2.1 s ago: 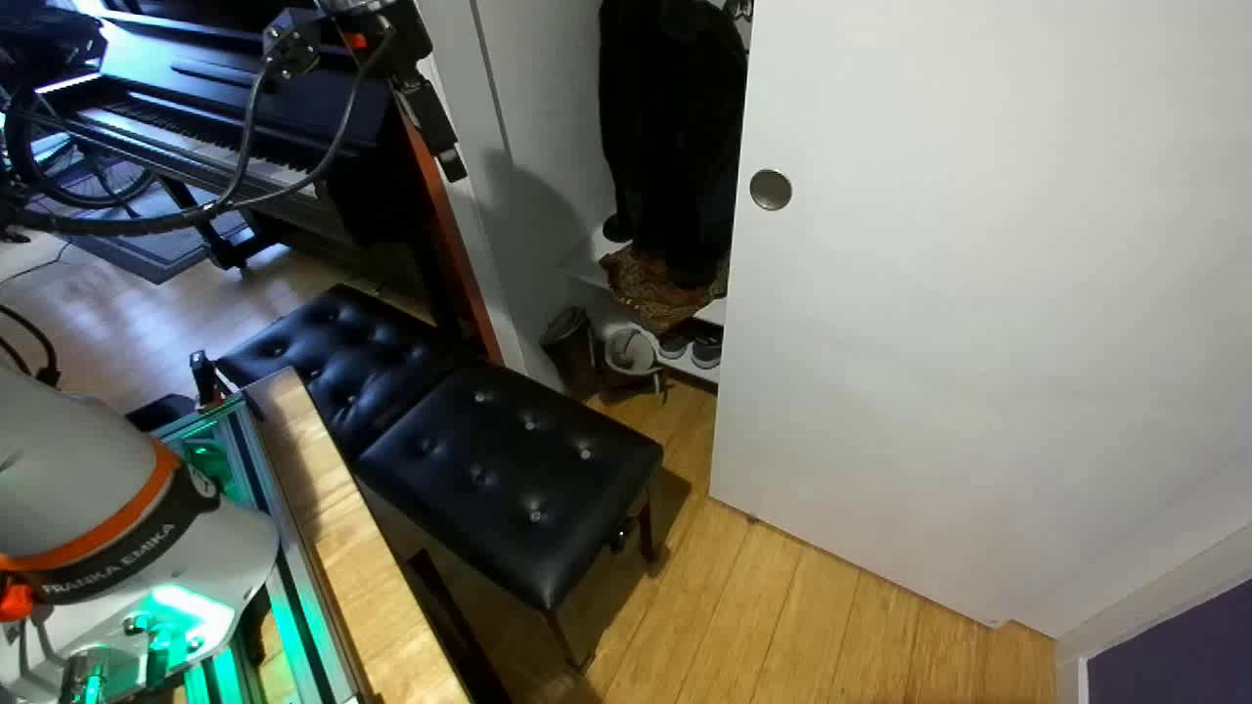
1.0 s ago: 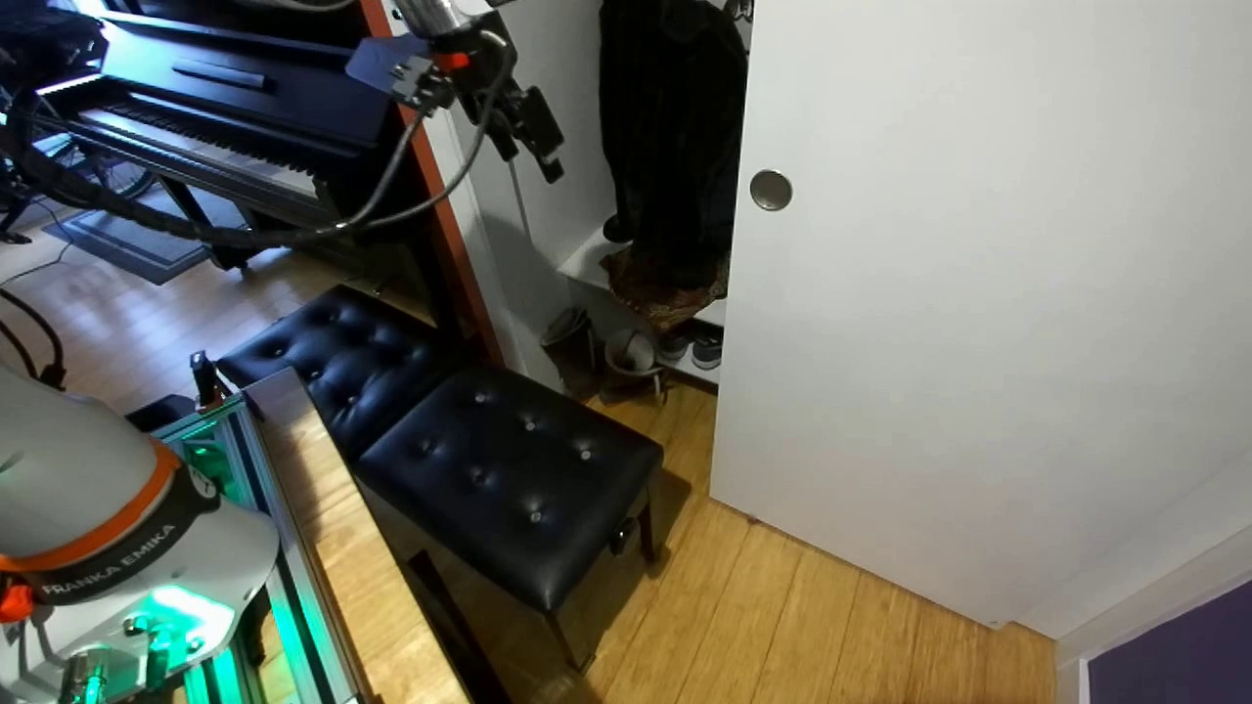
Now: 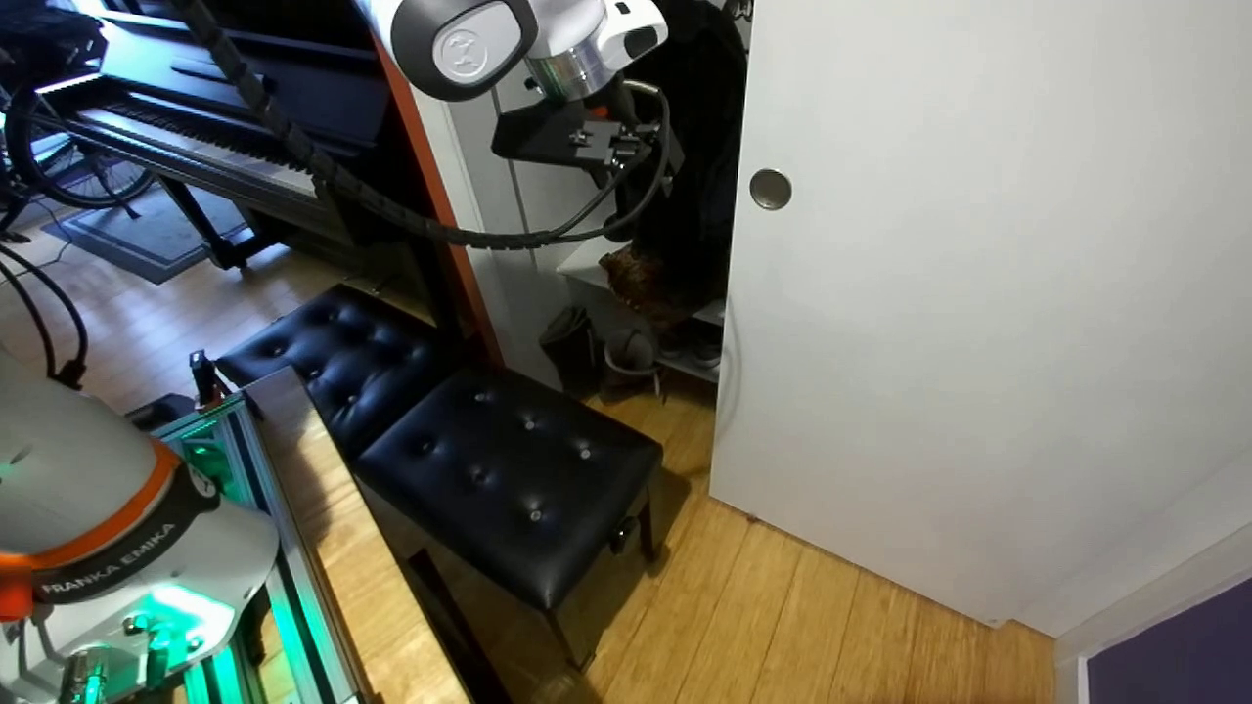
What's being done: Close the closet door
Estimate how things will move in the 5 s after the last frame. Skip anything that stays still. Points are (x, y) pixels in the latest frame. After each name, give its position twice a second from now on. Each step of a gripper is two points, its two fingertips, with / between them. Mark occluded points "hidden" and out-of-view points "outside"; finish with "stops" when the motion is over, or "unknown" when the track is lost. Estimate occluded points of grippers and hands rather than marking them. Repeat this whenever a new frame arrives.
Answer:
white sliding closet door: (982, 276) (982, 276) (982, 276) (982, 276) (982, 276) (982, 276) (982, 276) (980, 276) (961, 271) (916, 259) (874, 249)
gripper: (665, 193)/(606, 186) (677, 186)/(618, 178) (704, 205)/(664, 194) (734, 206)/(726, 204) (755, 201)/(754, 201) (759, 194)/(758, 194) (759, 192)/(759, 192) (755, 192)/(754, 192) (726, 186)/(725, 186) (669, 174)/(668, 174) (603, 159)/(602, 159)

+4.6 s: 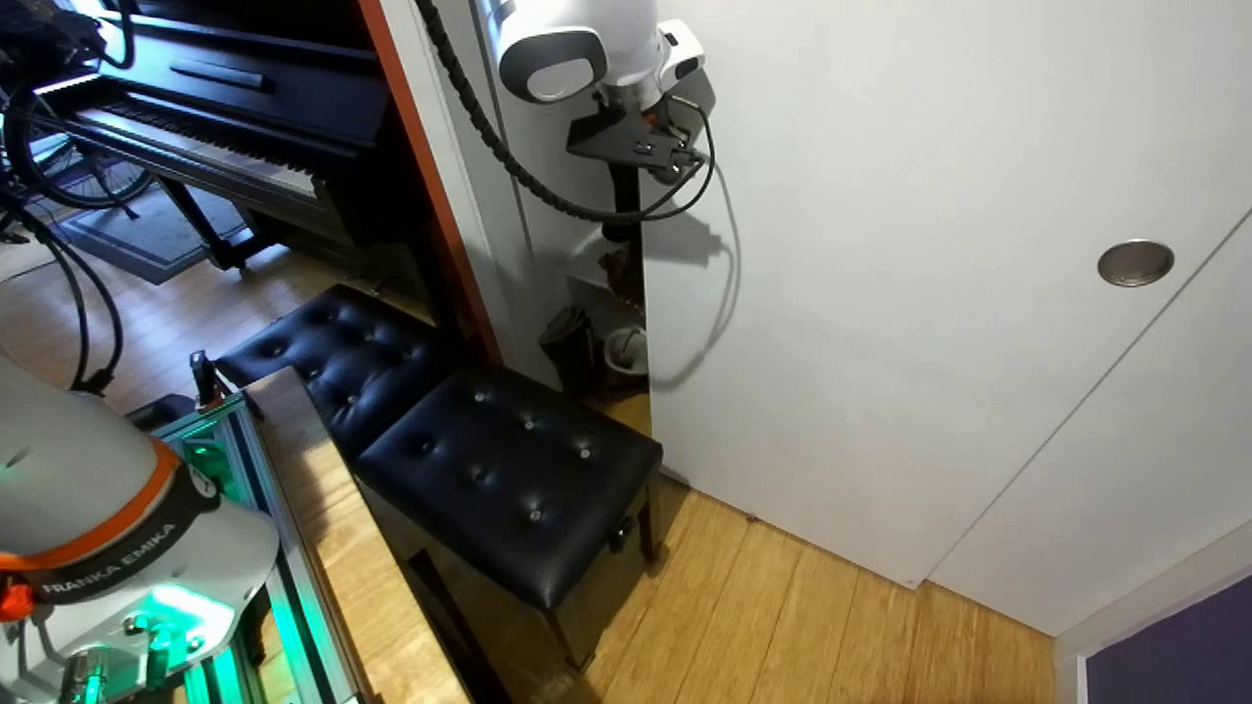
white sliding closet door: (906, 256) (867, 248) (827, 239) (796, 233) stops
gripper: (655, 171)/(655, 171) (591, 157)/(591, 157) (541, 141)/(541, 141) (541, 139)/(541, 139) (527, 148)/(526, 148) (527, 147)/(527, 147) (543, 167)/(542, 167) (558, 161)/(557, 161) (557, 153)/(557, 153) stops

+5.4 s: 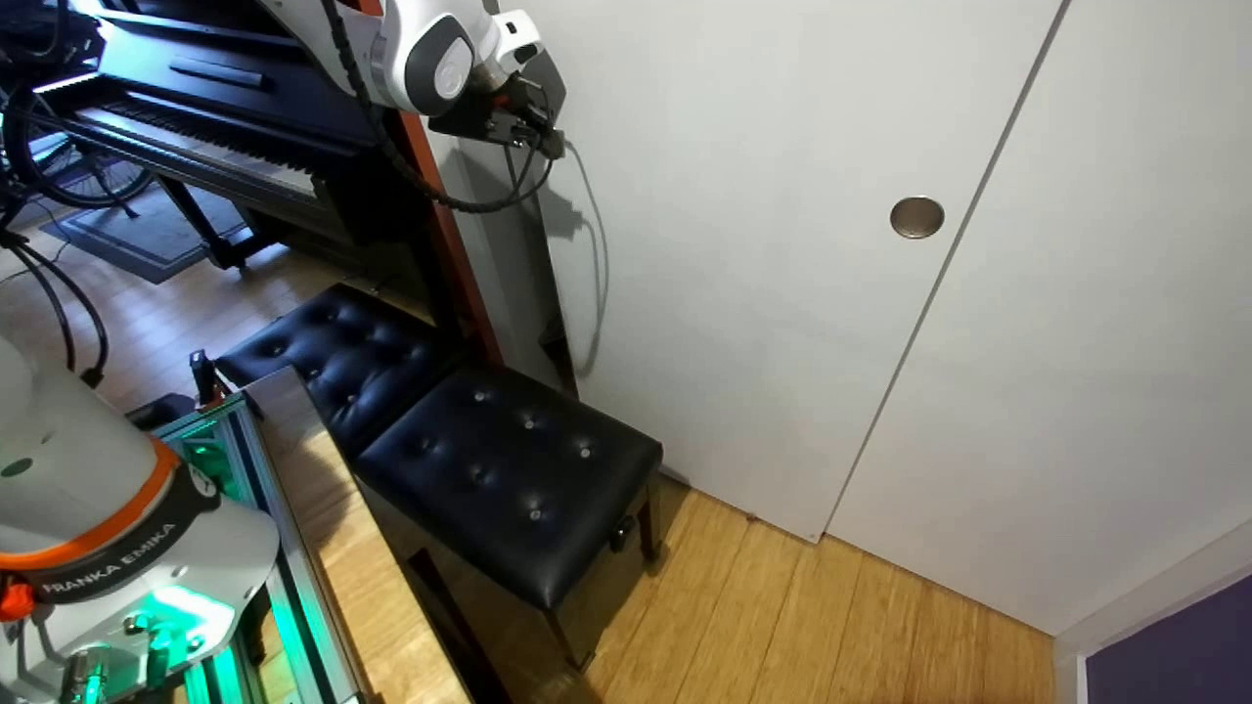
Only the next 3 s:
white sliding closet door: (767, 227) (704, 217) (673, 211) stops
gripper: (536, 146)/(536, 146) (492, 136)/(492, 136) (483, 133)/(483, 133) (477, 151)/(476, 151) (462, 152)/(441, 138) (442, 146)/(404, 120) unknown

